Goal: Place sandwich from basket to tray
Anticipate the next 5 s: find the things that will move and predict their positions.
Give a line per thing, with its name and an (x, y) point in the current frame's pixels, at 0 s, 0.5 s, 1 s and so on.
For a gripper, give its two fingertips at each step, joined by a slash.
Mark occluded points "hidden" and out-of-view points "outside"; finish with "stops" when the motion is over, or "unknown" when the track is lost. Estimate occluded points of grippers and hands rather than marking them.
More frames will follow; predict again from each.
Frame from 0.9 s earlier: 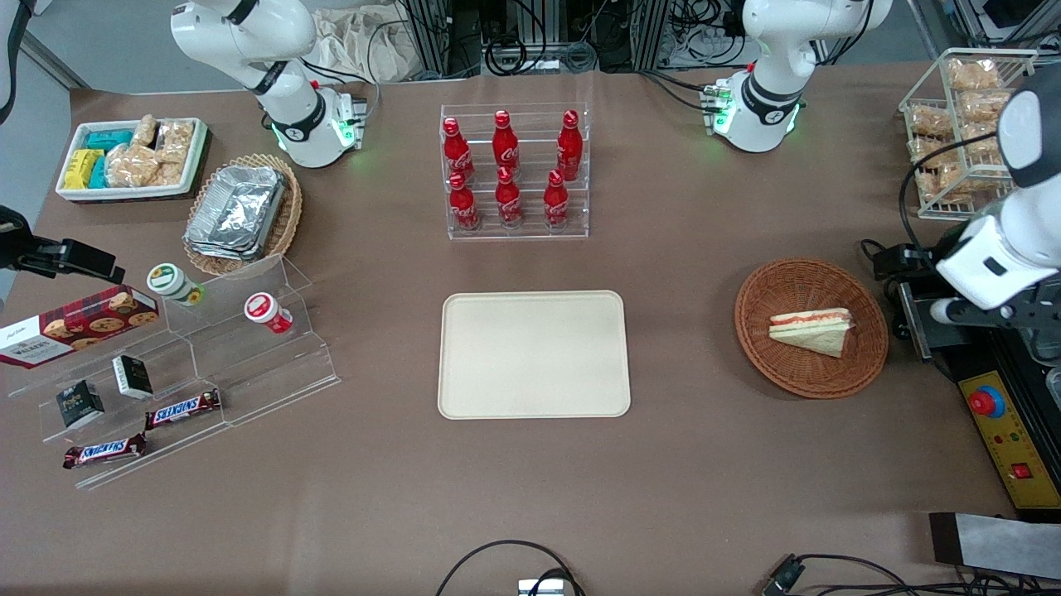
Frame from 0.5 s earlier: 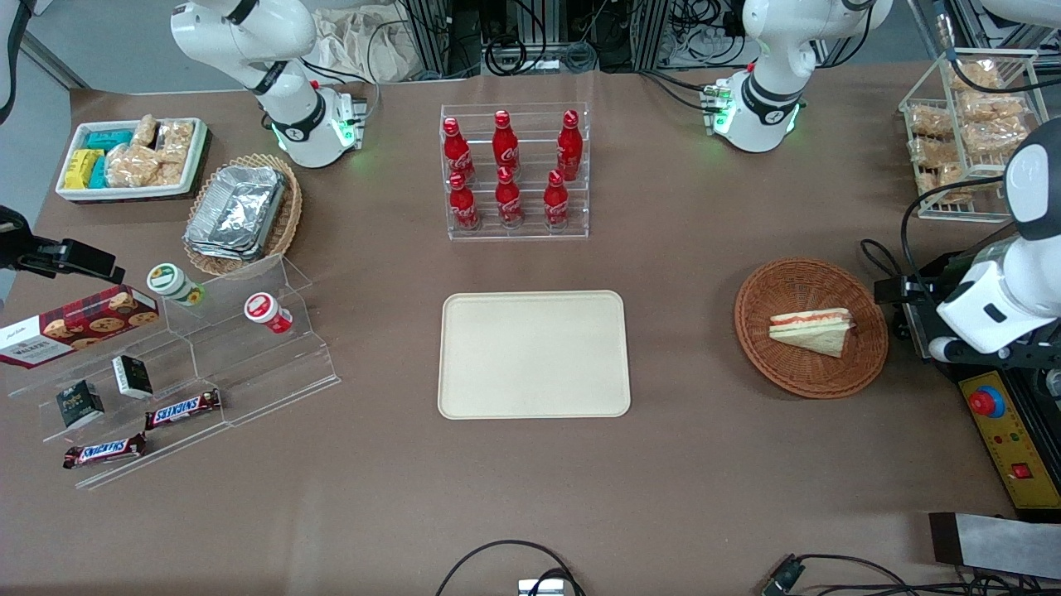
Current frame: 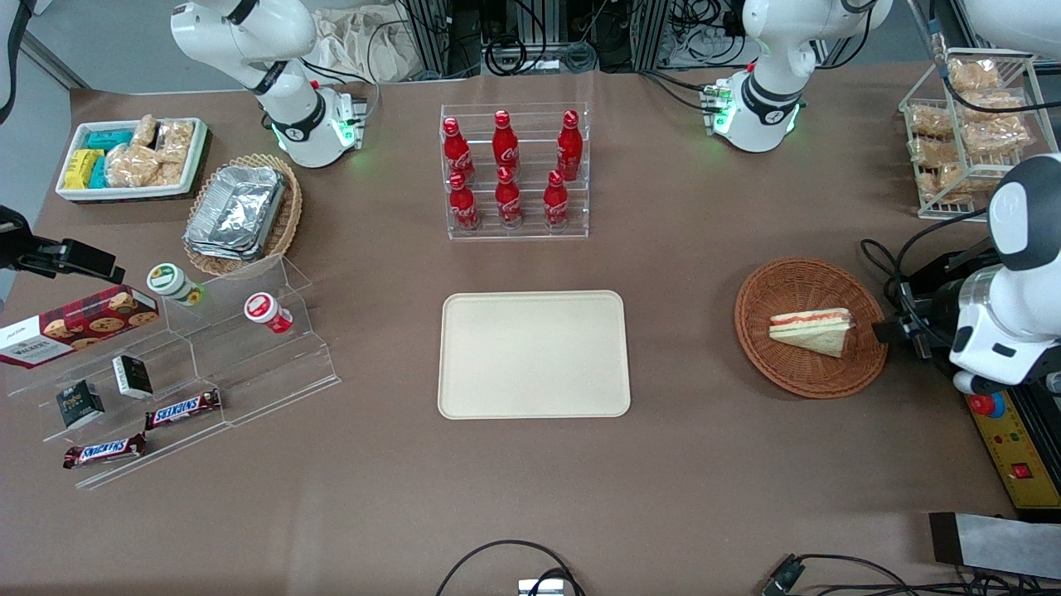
wrapped triangular sandwich: (812, 329) (812, 329) (812, 329) (812, 329) (812, 329) (816, 331) (820, 333) (744, 331) (641, 329) hidden (610, 344)
gripper: (878, 330)/(932, 308) (863, 353)/(893, 315) (840, 346)/(862, 307) (829, 340)/(850, 301) (823, 342)/(843, 304) (827, 343)/(833, 326) (840, 344)/(844, 335) (772, 345)/(782, 340) (626, 340)/(636, 337) (593, 350)/(605, 348) (613, 357)/(659, 345)

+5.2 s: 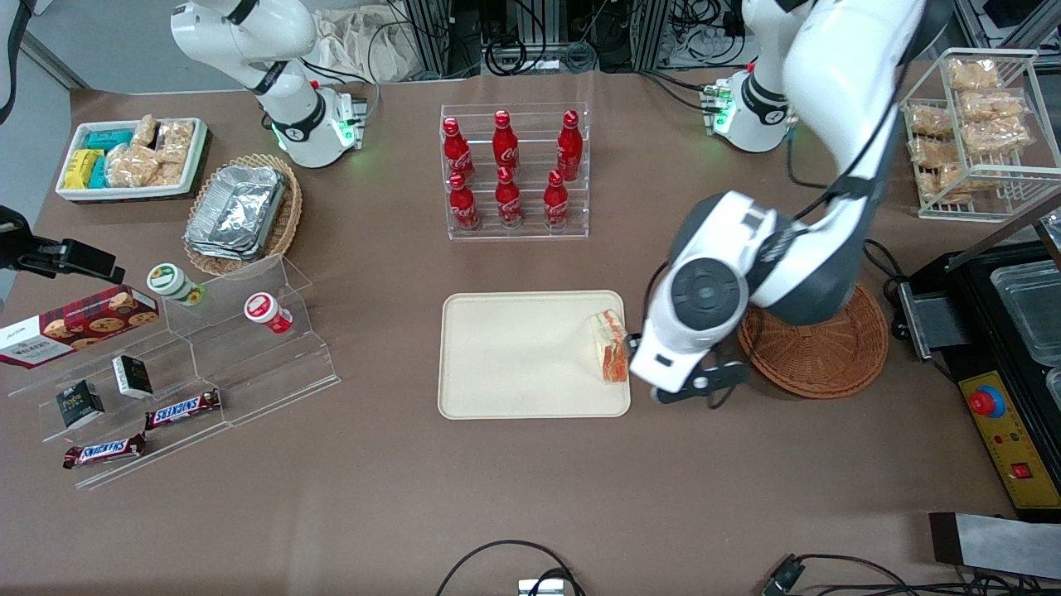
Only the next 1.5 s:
gripper: (647, 348)/(699, 333) (722, 311)/(779, 298) (760, 283)/(817, 272) (783, 287)/(841, 276)

